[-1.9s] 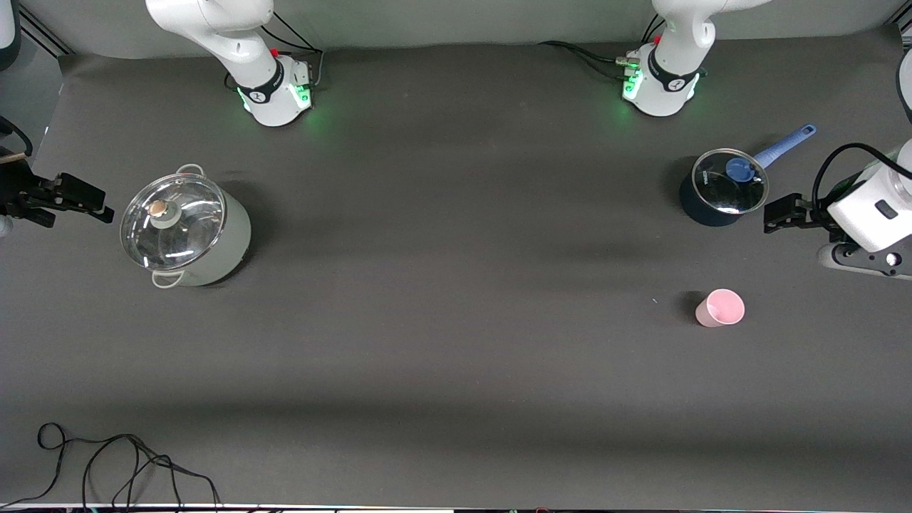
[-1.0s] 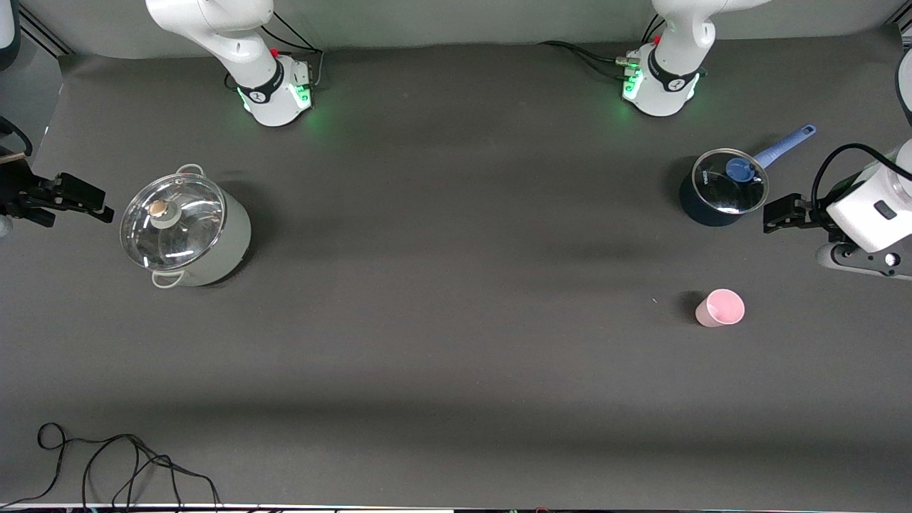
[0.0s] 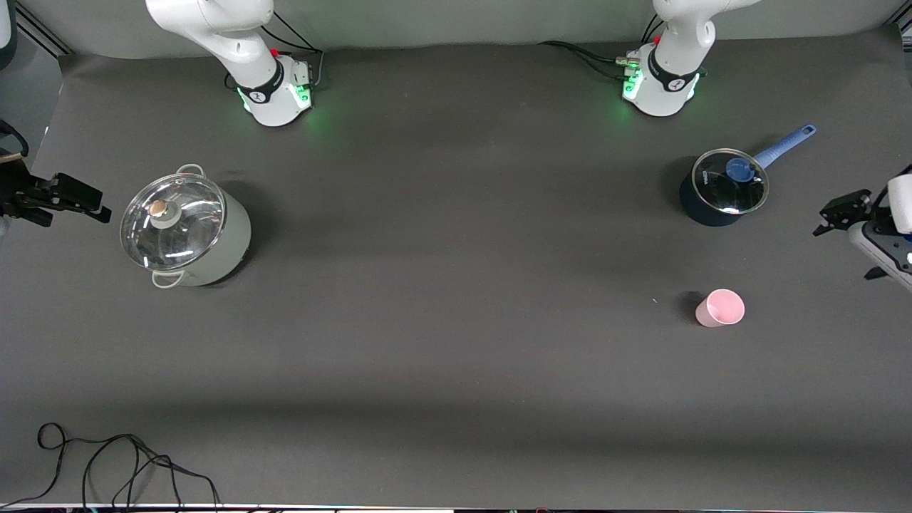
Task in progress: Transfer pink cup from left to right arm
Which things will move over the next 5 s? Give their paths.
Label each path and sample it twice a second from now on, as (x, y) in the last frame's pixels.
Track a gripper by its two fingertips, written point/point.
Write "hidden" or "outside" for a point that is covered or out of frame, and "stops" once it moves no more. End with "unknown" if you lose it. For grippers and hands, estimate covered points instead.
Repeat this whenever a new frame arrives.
pink cup: (720, 308) (720, 308) (720, 308) (720, 308) (720, 308) (718, 307) (714, 306) (704, 307) (687, 313) (667, 322) (624, 333)
robot's left gripper: (818, 233)/(865, 273) (828, 262)/(856, 309) (821, 279)/(839, 324) (791, 290)/(806, 331) (756, 294)/(770, 331) (728, 287)/(738, 323) (702, 288)/(709, 325) (680, 295)/(686, 332) (675, 304)/(680, 329) (658, 313)/(663, 339) (601, 332)/(607, 360)

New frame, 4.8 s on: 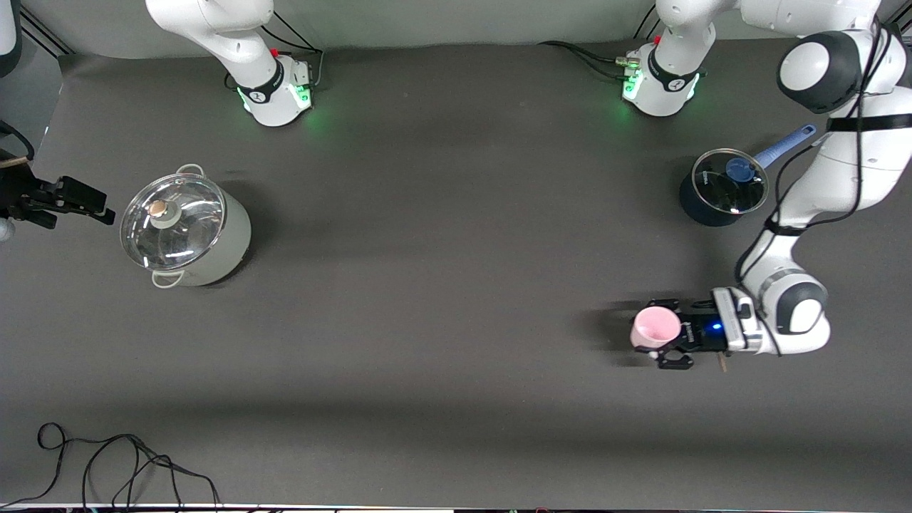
pink cup: (656, 328) (578, 339) (502, 344) (429, 313) (377, 289) (364, 274) (355, 264) stops
robot's left gripper: (631, 321)/(636, 348) (551, 347)/(558, 376) (482, 345)/(491, 374) (416, 323)/(429, 352) (358, 287)/(372, 316) (345, 274)/(361, 303) (339, 266)/(355, 295) stops
robot's right gripper: (57, 223)/(110, 220) (60, 217)/(109, 225) (100, 195)/(139, 222) (188, 193)/(225, 225) (242, 205)/(277, 241) (264, 208)/(296, 243) (295, 219)/(326, 254) (314, 233)/(345, 268) (330, 239)/(350, 261) (338, 248)/(341, 250) (339, 249)/(339, 249)

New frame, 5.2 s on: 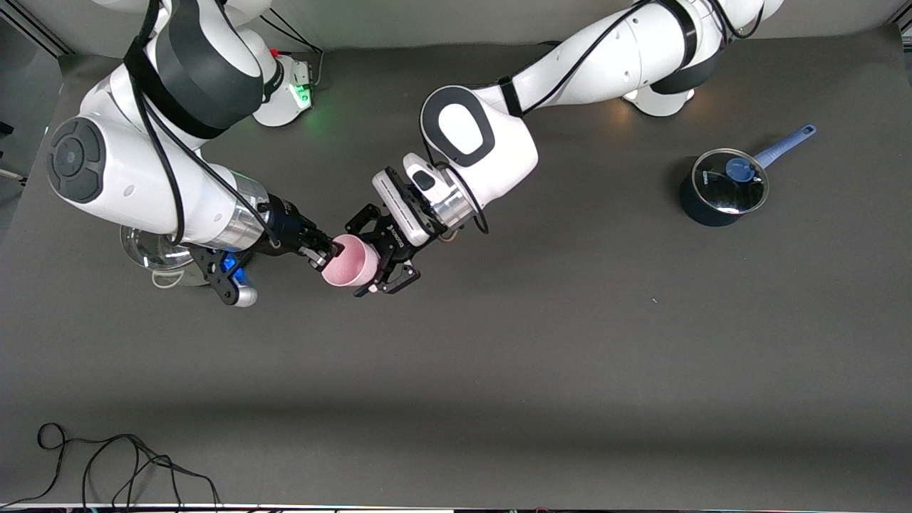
pink cup: (351, 262) (338, 273) (278, 298) (153, 316) (87, 305) (130, 330) (164, 346) (172, 351) stops
robot's left gripper: (332, 260)/(353, 295) (336, 259)/(362, 303) (368, 296)/(390, 345) (424, 312)/(434, 364) (536, 306)/(534, 354) (654, 275)/(643, 321) (734, 244)/(722, 293) (778, 218)/(784, 275) (770, 219)/(805, 270) (745, 225)/(800, 251) (720, 222)/(776, 243)
robot's right gripper: (339, 249)/(339, 250) (325, 258)/(326, 259) (261, 288)/(262, 289) (132, 311)/(133, 312) (57, 305)/(59, 305) (108, 336)/(109, 336) (144, 349)/(145, 349) (154, 355)/(155, 355) (160, 354)/(161, 354) (156, 356)/(168, 353) (133, 353)/(172, 345)

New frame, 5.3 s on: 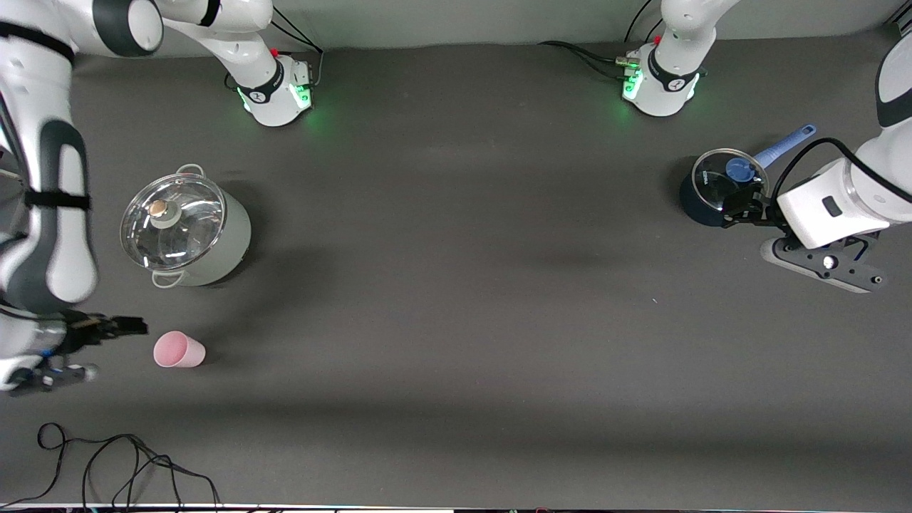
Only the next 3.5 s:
robot's left gripper: (726, 223)/(783, 243) (727, 222)/(785, 242) (725, 224)/(785, 241) (732, 226)/(796, 238) (731, 230)/(795, 242) (728, 224)/(791, 236) (715, 204)/(775, 217) (722, 201)/(784, 214)
robot's right gripper: (102, 339)/(145, 330) (36, 279)/(87, 268) (34, 238)/(89, 229) (44, 236)/(97, 228) (42, 240)/(96, 234) (55, 239)/(109, 235) stops

